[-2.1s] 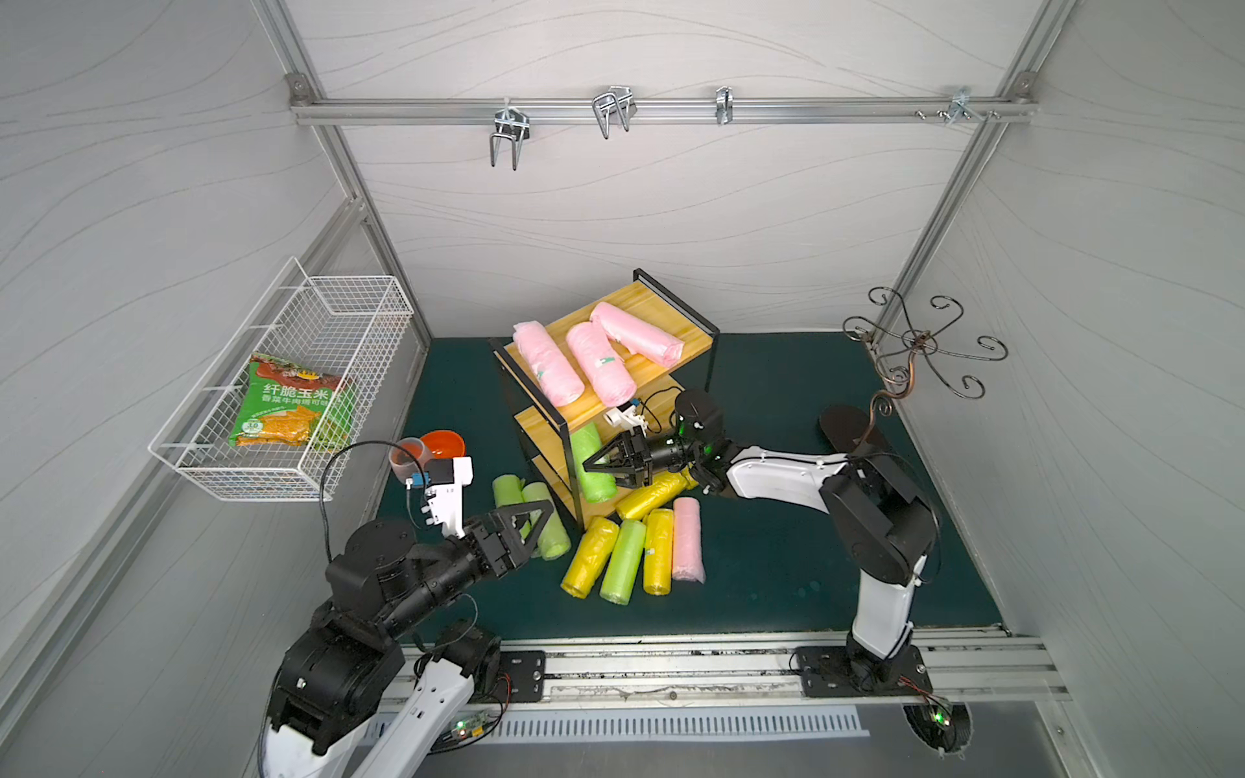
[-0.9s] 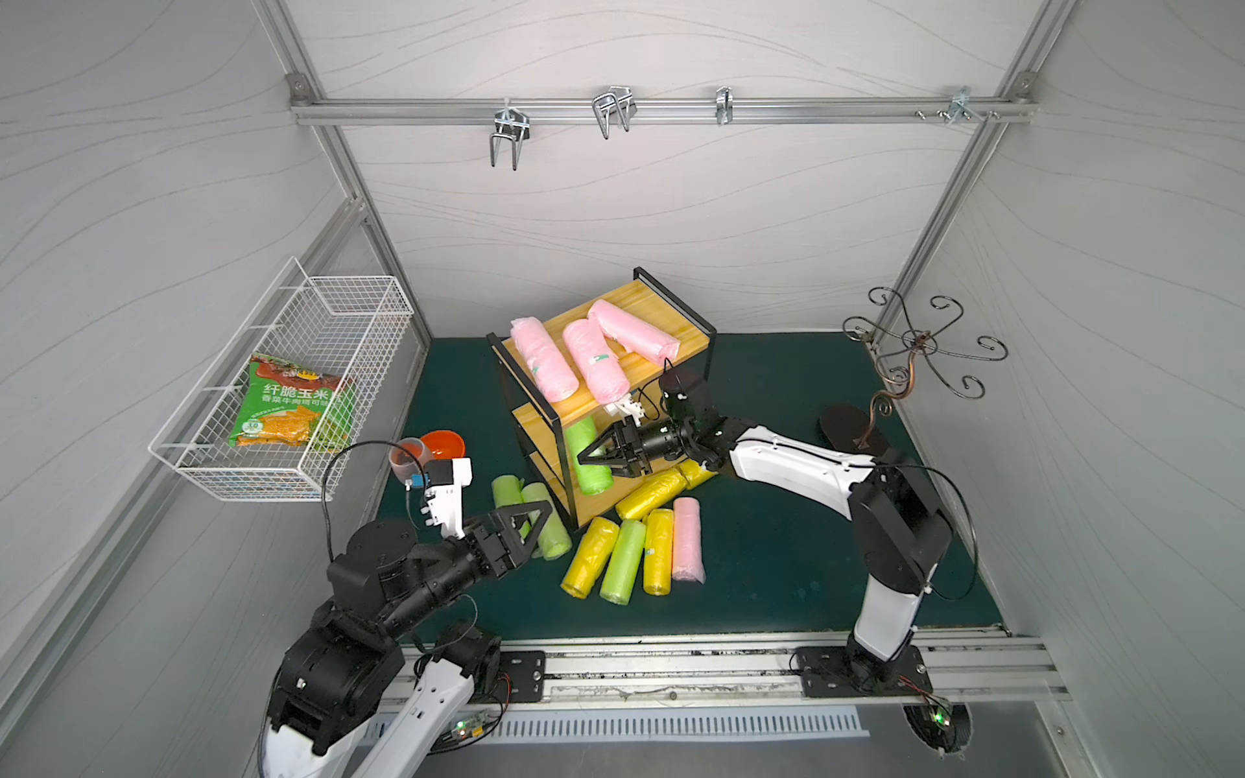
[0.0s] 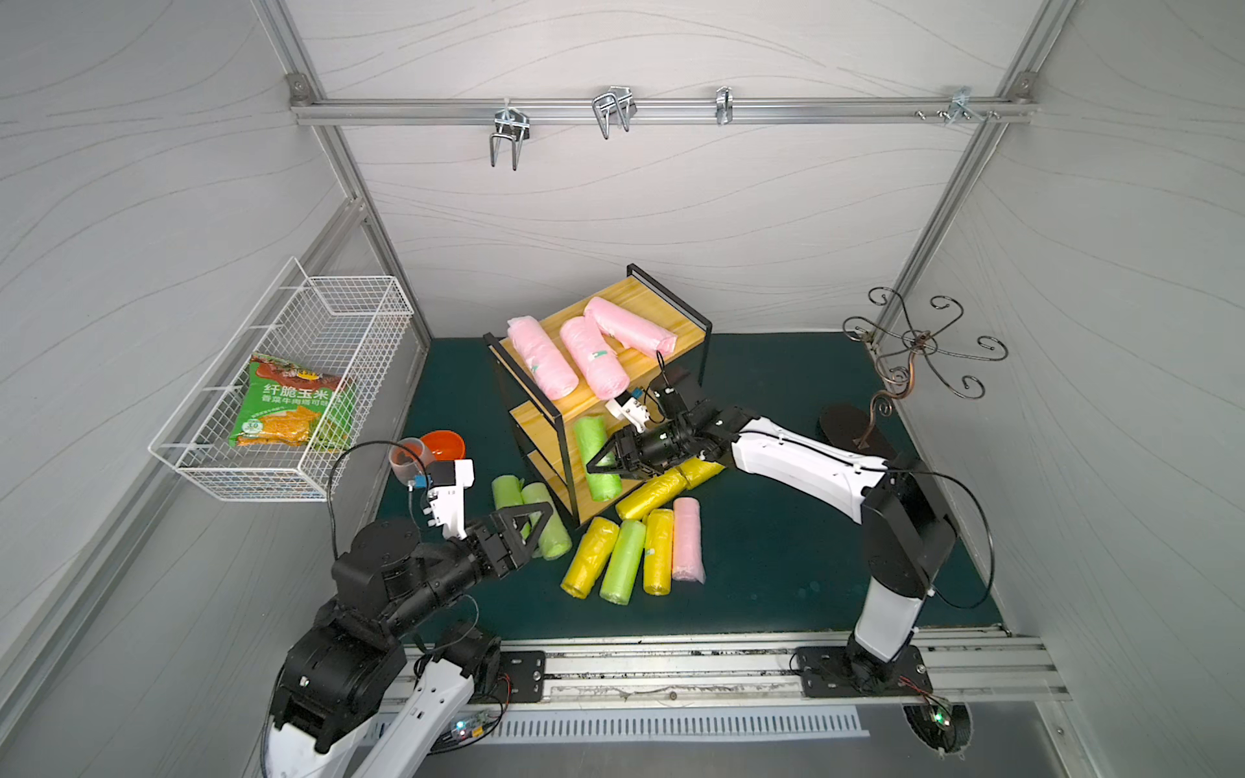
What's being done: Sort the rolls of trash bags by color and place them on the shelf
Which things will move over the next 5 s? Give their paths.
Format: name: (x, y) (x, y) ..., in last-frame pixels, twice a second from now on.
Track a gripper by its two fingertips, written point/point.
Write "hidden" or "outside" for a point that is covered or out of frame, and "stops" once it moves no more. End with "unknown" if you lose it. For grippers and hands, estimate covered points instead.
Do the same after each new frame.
green trash bag roll: (597, 457) (615, 475) (608, 533) (597, 547) (587, 541) (583, 536) (574, 516) (564, 505) stops
robot's left gripper: (529, 510)/(553, 505) (522, 520)/(550, 516) (538, 525)/(572, 523) (555, 518)/(576, 518) (564, 508)/(569, 509) (561, 502)/(564, 502) (550, 490)/(553, 488) (530, 484)/(531, 481) stops
robot's right gripper: (587, 469)/(598, 473) (602, 491)/(616, 489) (607, 554)/(617, 543) (591, 576)/(598, 565) (577, 568)/(584, 559) (574, 561)/(583, 552) (638, 532)/(661, 507) (616, 539)/(638, 517) (604, 541)/(612, 517) (587, 540)/(595, 521) (579, 530)/(584, 521)

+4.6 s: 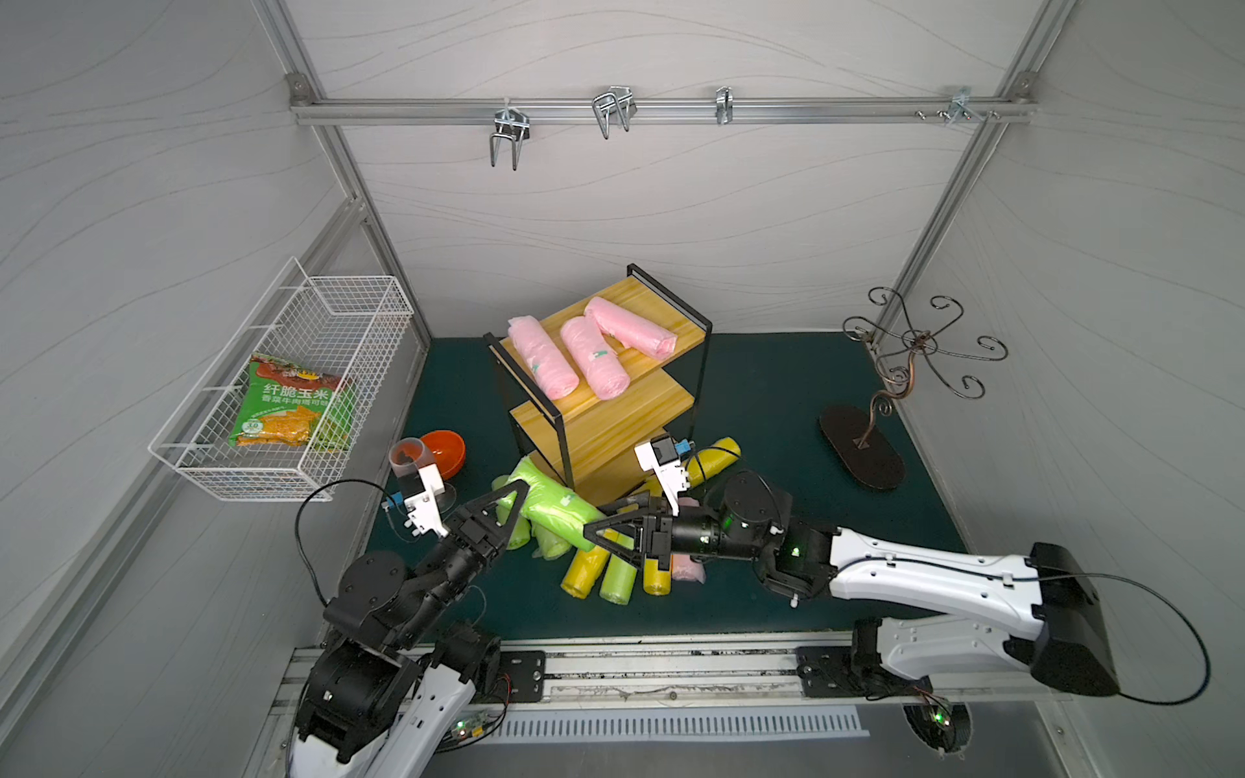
green trash bag roll: (556, 504) (555, 504) (554, 504) (565, 501) (599, 491) (608, 475) (593, 459) (578, 444) (570, 436) stops
robot's left gripper: (526, 486)/(527, 483) (521, 483)/(522, 480) (522, 484)/(523, 481) (522, 484)/(523, 481) (511, 493)/(529, 476) (505, 502)/(526, 486) stops
robot's right gripper: (585, 535)/(592, 518) (577, 529)/(582, 520) (567, 541)/(573, 531) (570, 538)/(575, 529) (625, 520)/(637, 507) (617, 507)/(633, 494) (591, 484)/(606, 470) (580, 475)/(595, 461) (576, 456)/(591, 442) (570, 457)/(587, 442) (568, 461)/(598, 435)

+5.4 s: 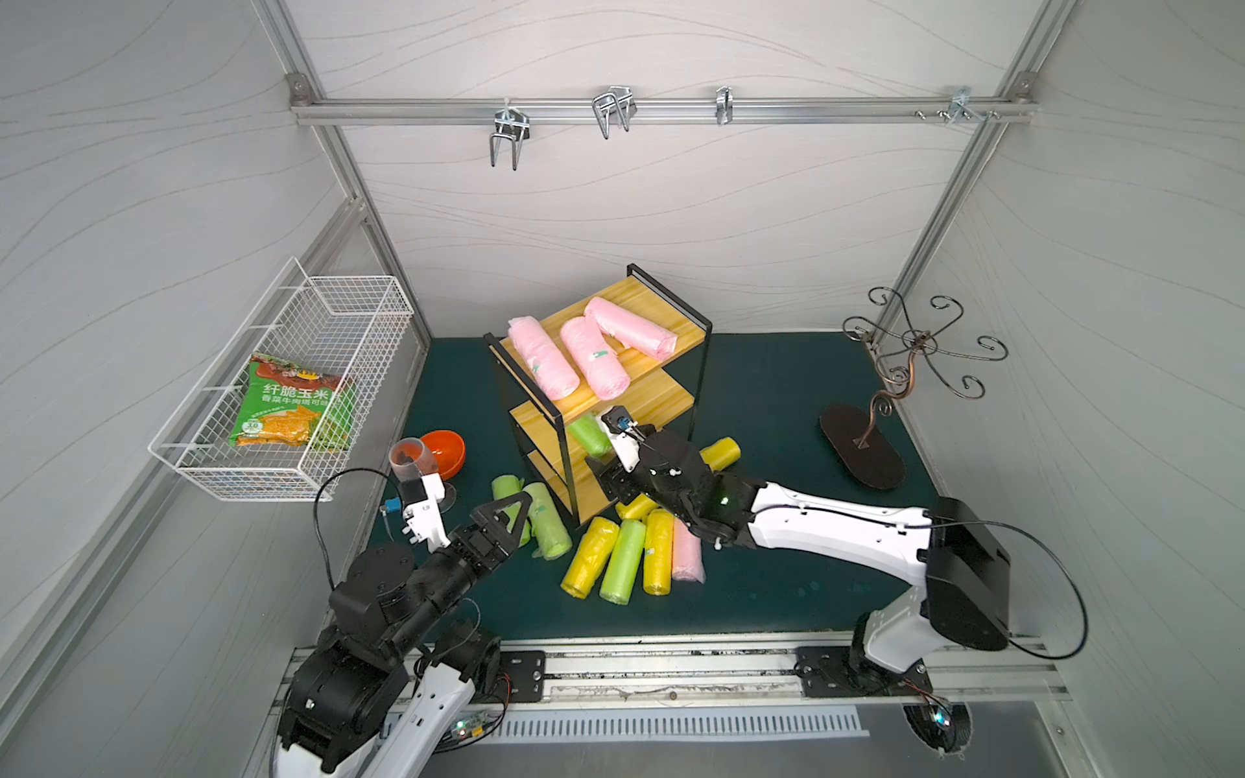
pink trash bag roll: (687, 539) (687, 539) (687, 539) (687, 539) (687, 539) (693, 539) (728, 482) (679, 486) (677, 498) (671, 491) (664, 479)
robot's left gripper: (508, 511)/(530, 493) (511, 511)/(535, 494) (510, 513)/(535, 496) (510, 518)/(535, 500) (511, 518)/(537, 500) (511, 525)/(537, 504) (542, 497)/(570, 477) (644, 493)/(677, 512) (650, 468)/(678, 482) (673, 465)/(689, 473) (648, 450)/(662, 452)
robot's right gripper: (586, 458)/(618, 431) (640, 477)/(677, 459) (699, 515)/(739, 508) (694, 533)/(733, 532) (678, 545)/(714, 545) (692, 554)/(698, 554) (721, 509)/(731, 503) (679, 512)/(685, 505) (676, 524)/(679, 518) (676, 528)/(682, 517) (752, 526)/(757, 494)

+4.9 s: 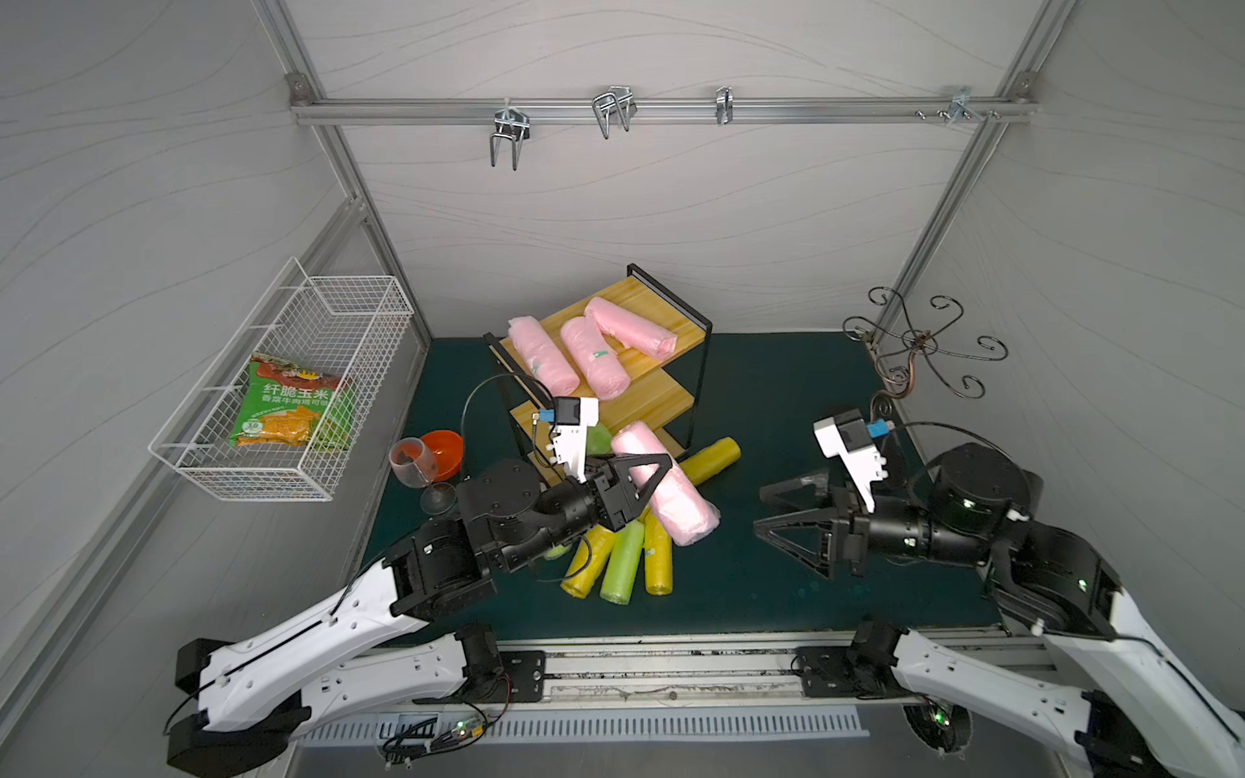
pink trash bag roll: (665, 482) (658, 467) (654, 459) (657, 461) (656, 461) (654, 462) (654, 463) (654, 463) (674, 429) (668, 323) (657, 286)
robot's left gripper: (655, 455)/(669, 459) (643, 439)/(653, 436) (641, 436)/(649, 432) (644, 438)/(653, 434) (644, 438)/(653, 434) (645, 440)/(653, 436) (642, 440)/(650, 435) (642, 440)/(650, 436) (635, 443)/(654, 435) (588, 432)/(612, 431) (496, 467)/(525, 464)
robot's right gripper: (743, 524)/(751, 494) (692, 505)/(706, 484) (693, 507)/(699, 479) (695, 516)/(699, 481) (675, 489)/(691, 464) (671, 482)/(681, 464) (674, 485)/(678, 470) (665, 485)/(668, 478) (677, 469)/(681, 462) (687, 349)/(696, 341) (667, 304)/(676, 296)

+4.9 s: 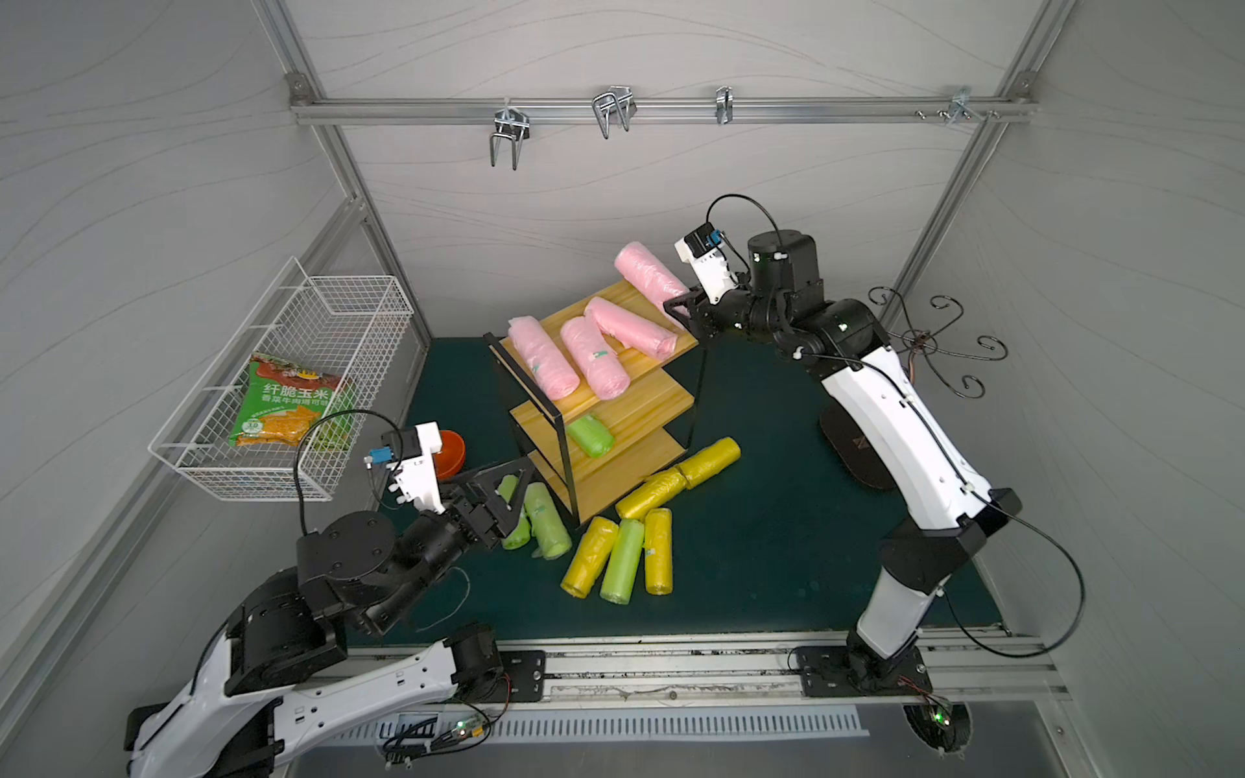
robot's left gripper: (512, 460)/(539, 459) (498, 474)/(531, 472) (504, 477)/(538, 476) (511, 477)/(545, 476) (528, 477)/(564, 478) (551, 481)/(588, 487) (550, 493)/(586, 499) (523, 495)/(557, 496) (516, 497)/(550, 498) (517, 505)/(550, 504) (529, 510)/(569, 507)
robot's right gripper: (668, 307)/(678, 299) (667, 312)/(677, 304) (665, 322)/(683, 307) (671, 315)/(701, 292) (730, 329)/(769, 309) (735, 505)/(767, 498) (670, 572)/(702, 568) (621, 574)/(654, 577) (610, 585)/(643, 586) (599, 588)/(628, 588) (633, 579)/(650, 574)

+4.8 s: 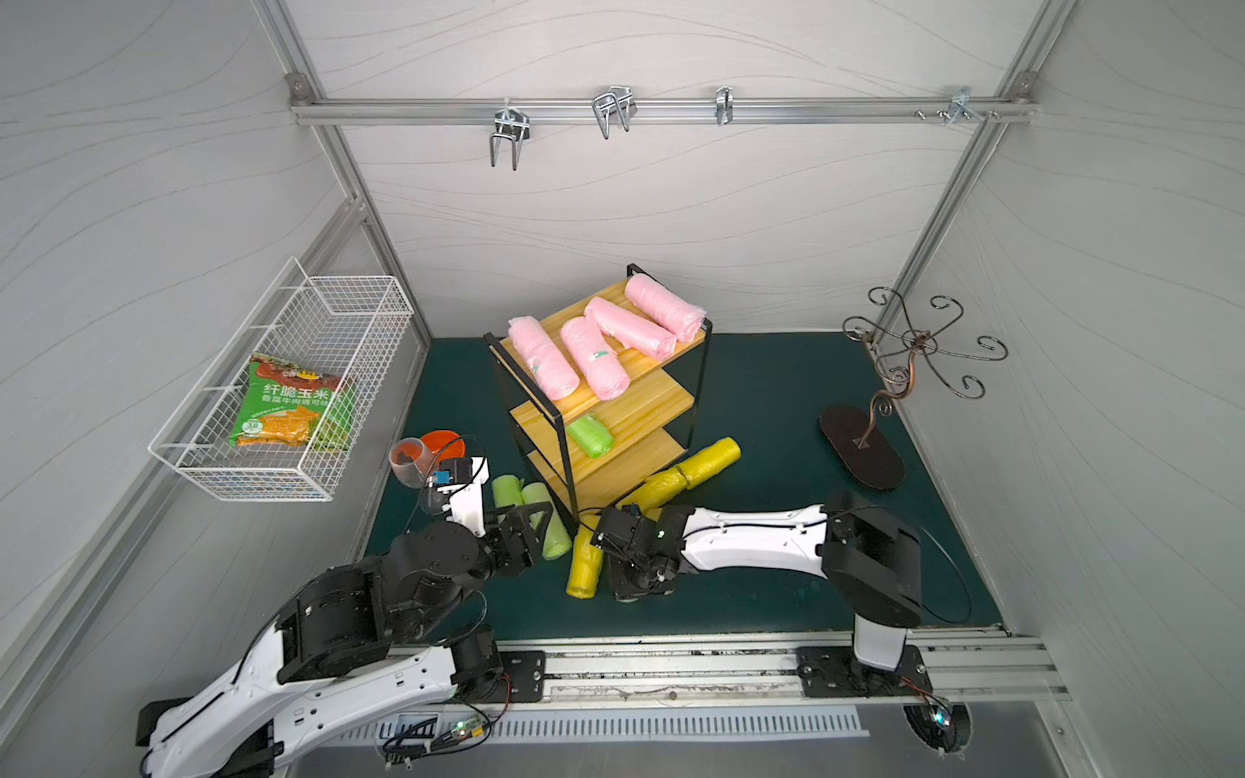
green trash bag roll: (624, 560) (634, 546) (643, 532) (648, 518) (631, 508) (622, 498) (622, 492) stops
robot's left gripper: (519, 507)/(552, 505) (581, 505)/(622, 507) (643, 489)/(668, 505) (647, 492)/(650, 494) (625, 482)/(631, 484) (613, 472)/(617, 472) stops
robot's right gripper: (616, 588)/(632, 587) (682, 557)/(694, 546) (671, 579)/(676, 566) (652, 565)/(656, 555) (675, 540)/(684, 522) (669, 531)/(680, 513) (650, 522)/(663, 503) (641, 525)/(651, 506) (648, 524)/(652, 503) (632, 528)/(639, 513) (635, 520)/(640, 512)

